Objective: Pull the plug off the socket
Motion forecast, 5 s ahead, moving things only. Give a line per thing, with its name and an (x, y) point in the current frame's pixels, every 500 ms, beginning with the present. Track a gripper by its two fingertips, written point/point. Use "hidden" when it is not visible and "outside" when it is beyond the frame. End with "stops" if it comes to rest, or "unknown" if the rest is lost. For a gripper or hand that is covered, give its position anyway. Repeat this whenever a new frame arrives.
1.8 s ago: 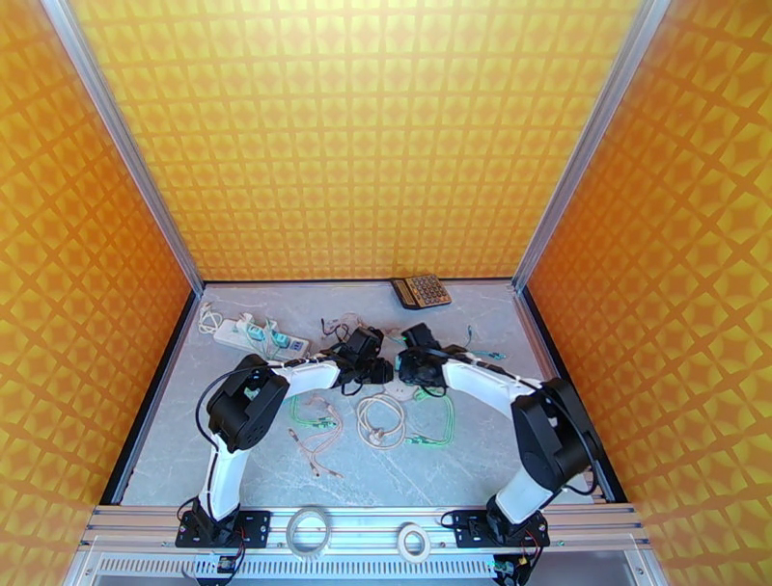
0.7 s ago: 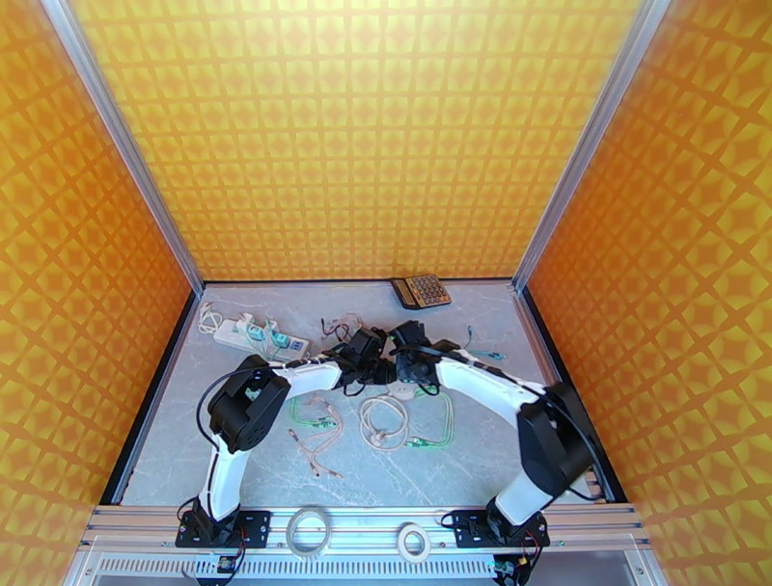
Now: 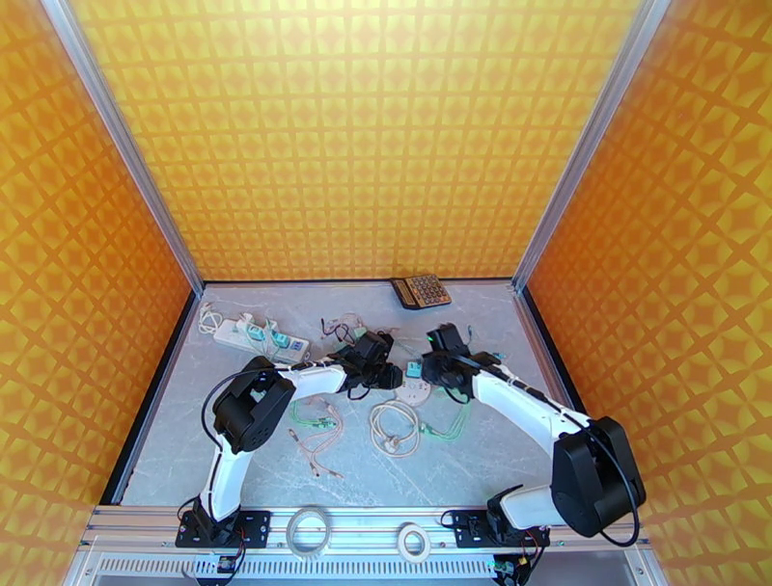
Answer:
left gripper: (401, 386)/(401, 374) (402, 391)/(403, 377) (403, 386)/(405, 371) (404, 388)/(407, 373) (405, 391)/(409, 377) (416, 388)/(421, 373) (425, 385)/(429, 370) (423, 386)/(428, 374) (419, 386)/(425, 375) (411, 385)/(418, 374) (397, 388)/(405, 376)
right gripper: (426, 380)/(425, 368) (455, 400)/(456, 387) (453, 393)/(457, 380) (451, 390)/(457, 376) (450, 388)/(457, 372) (445, 386)/(452, 369) (441, 385)/(448, 369) (439, 386)/(446, 369) (437, 385)/(444, 369) (433, 384)/(440, 368) (420, 382)/(426, 368)

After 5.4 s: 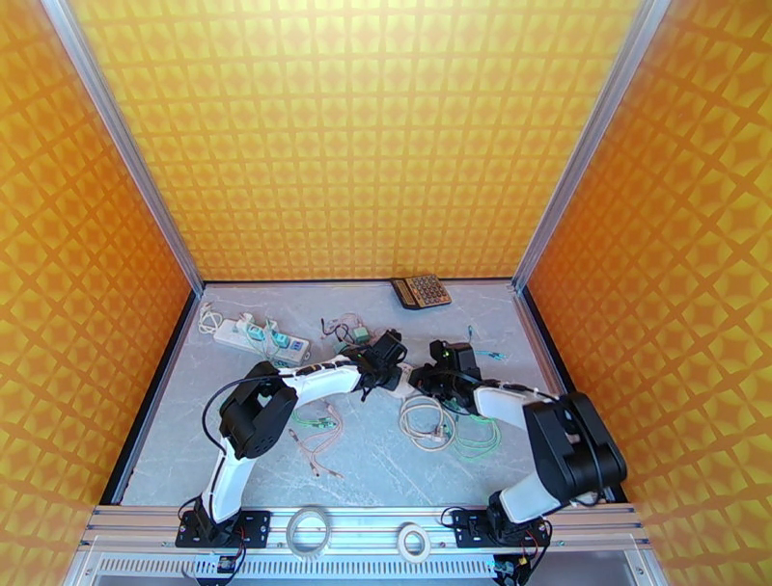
left gripper: (394, 388)/(402, 376) (394, 386)/(402, 374) (394, 383)/(402, 371) (394, 382)/(402, 370) (394, 381)/(402, 369) (394, 381)/(402, 369) (394, 381)/(401, 369) (392, 381)/(399, 368) (387, 380)/(394, 368) (374, 380)/(381, 369) (373, 385)/(380, 374)

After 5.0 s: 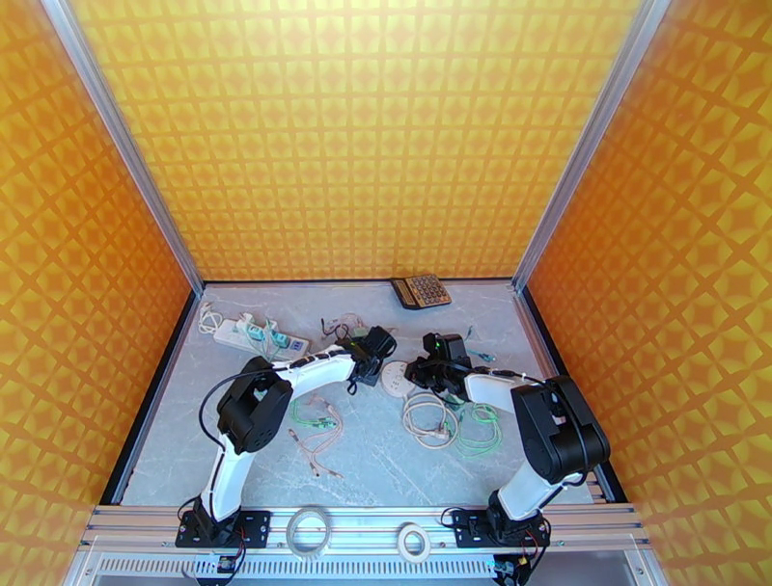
white power strip: (262, 340) (262, 340) (262, 340) (262, 340) (262, 340) (262, 340) (262, 340) (262, 340) (262, 340) (271, 342) (287, 348)
teal charger plug: (281, 340) (281, 340) (281, 340) (281, 340) (281, 340) (281, 340) hidden (281, 340) (281, 340) (289, 342) (303, 348)
white charger plug: (269, 330) (269, 330) (269, 330) (269, 330) (269, 330) (269, 330) hidden (269, 330) (269, 330) (278, 333) (293, 338)
left gripper: (373, 385)/(380, 374) (386, 387)/(392, 371) (387, 383)/(393, 365) (385, 397)/(391, 380) (382, 411)/(388, 394) (376, 401)/(381, 382) (343, 369)/(346, 351) (273, 325)/(269, 309) (240, 307)/(234, 294) (246, 313)/(243, 301) (264, 323)/(264, 311)
right gripper: (407, 379)/(411, 367) (409, 379)/(413, 367) (410, 379)/(414, 365) (410, 380)/(414, 367) (410, 382)/(414, 369) (408, 381)/(411, 367) (390, 381)/(393, 364) (345, 381)/(346, 362) (329, 384)/(330, 366) stops

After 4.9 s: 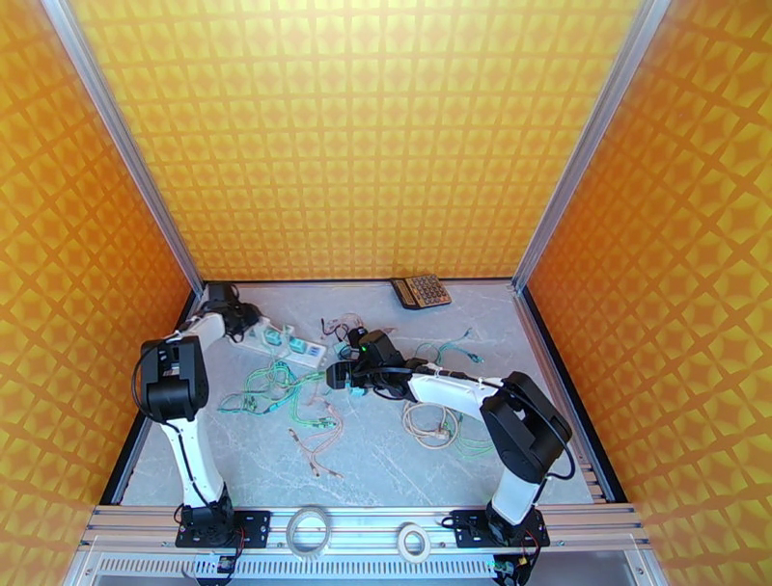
teal charger plug: (357, 387) (366, 398) (375, 407) (382, 412) stops
white power strip: (281, 345) (310, 359) (329, 369) stops
teal charger plug: (298, 345) (325, 361) (341, 370) hidden hidden hidden hidden hidden hidden hidden hidden
white charger plug: (287, 335) (316, 350) (335, 360) (341, 364) stops
left gripper: (257, 322)/(257, 310) (290, 329)/(290, 317) (310, 332)/(309, 320) (310, 329)/(306, 316) (308, 344)/(304, 332) (308, 344)/(304, 332) (309, 343)/(305, 331) (310, 341)/(306, 329) (300, 331)/(295, 318) (288, 319)/(281, 304) (275, 306)/(267, 290)
right gripper: (328, 385)/(329, 367) (342, 392)/(339, 374) (350, 396)/(345, 379) (352, 394)/(344, 380) (345, 398)/(337, 383) (350, 395)/(342, 382) (350, 390)/(342, 378) (348, 391)/(340, 379) (328, 403)/(326, 391) (305, 417)/(309, 406) (281, 431)/(292, 420)

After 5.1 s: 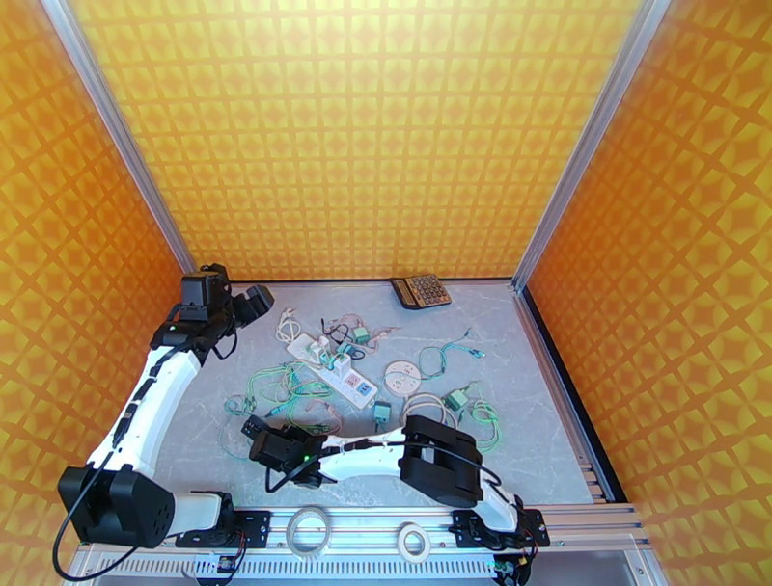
left gripper: (273, 304)/(264, 287) (273, 305)/(265, 289) (274, 307)/(265, 290) (292, 323)/(286, 307) (306, 339)/(301, 326) (307, 343)/(304, 329) stops
right gripper: (276, 434)/(288, 423) (281, 428)/(295, 417) (286, 422)/(301, 410) (308, 418)/(305, 405) (336, 397)/(327, 383) (339, 386)/(330, 372) (337, 382)/(328, 368) (337, 383)/(329, 370) (338, 382)/(330, 369) (338, 382)/(329, 369) (334, 386)/(326, 374)

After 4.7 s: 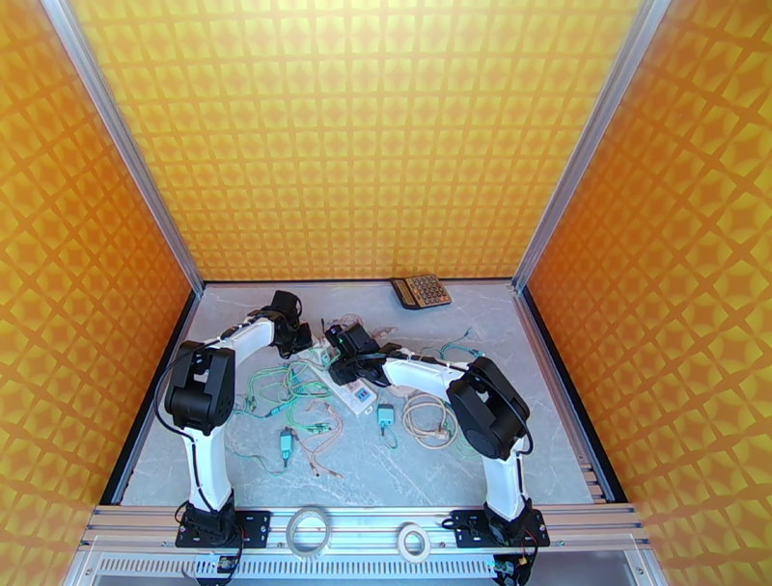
left gripper: (311, 344)/(309, 329) (311, 344)/(309, 329) (312, 338)/(309, 324) (313, 330)/(309, 315) (314, 321)/(309, 306) (308, 321)/(302, 304) (310, 324)/(304, 307) (312, 327)/(306, 311) (316, 335)/(311, 320) (308, 338)/(304, 324) (304, 344)/(302, 330)
right gripper: (337, 383)/(328, 370) (332, 388)/(324, 376) (335, 394)/(327, 383) (342, 402)/(334, 390) (349, 410)/(341, 397) (346, 440)/(338, 426) (348, 449)/(340, 433) (350, 457)/(341, 441) (353, 456)/(343, 435) (347, 409)/(339, 391) (344, 380)/(335, 364)

